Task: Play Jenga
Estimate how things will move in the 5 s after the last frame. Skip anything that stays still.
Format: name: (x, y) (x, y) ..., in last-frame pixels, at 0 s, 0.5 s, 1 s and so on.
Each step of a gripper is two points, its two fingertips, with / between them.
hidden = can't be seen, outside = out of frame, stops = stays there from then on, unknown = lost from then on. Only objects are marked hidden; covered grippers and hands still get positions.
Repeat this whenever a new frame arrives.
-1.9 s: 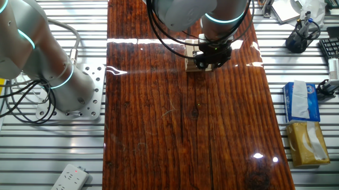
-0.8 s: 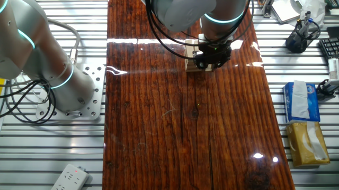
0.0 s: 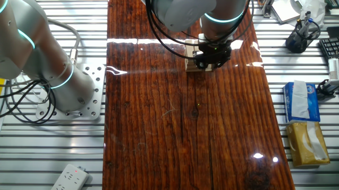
wooden Jenga block: (208, 62) (208, 62) (208, 62) (208, 62) (208, 62) (208, 62) (208, 63) (208, 64) (209, 65) (209, 67) (209, 69)
gripper: (205, 71)/(211, 70) (205, 71)/(211, 70) (205, 71)/(211, 71) (205, 71)/(211, 71) (205, 71)/(211, 71) (205, 71)/(211, 70) (205, 71)/(211, 70) (206, 73)/(212, 72) (206, 73)/(212, 72) (206, 74)/(212, 74) (207, 77)/(213, 77)

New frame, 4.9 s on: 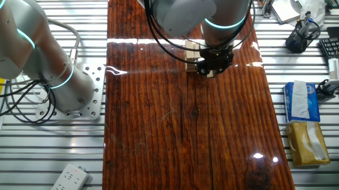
wooden Jenga block: (209, 69) (210, 71) (210, 72) (210, 73) (210, 74) (210, 75) (210, 77) (211, 79) (212, 81) (212, 82) (213, 84)
gripper: (207, 77)/(213, 76) (207, 79)/(213, 79) (207, 81)/(213, 80) (208, 82)/(214, 81) (208, 82)/(214, 82) (208, 83)/(214, 82) (208, 85)/(214, 84) (208, 88)/(214, 87) (209, 90)/(215, 89) (211, 92)/(217, 91) (211, 93)/(217, 92)

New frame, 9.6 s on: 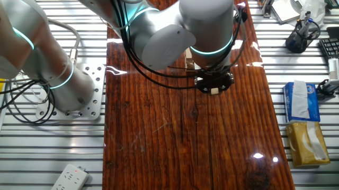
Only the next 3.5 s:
wooden Jenga block: (213, 85) (213, 85) (214, 86) (213, 86) (214, 86) (213, 90) (212, 94) (212, 97)

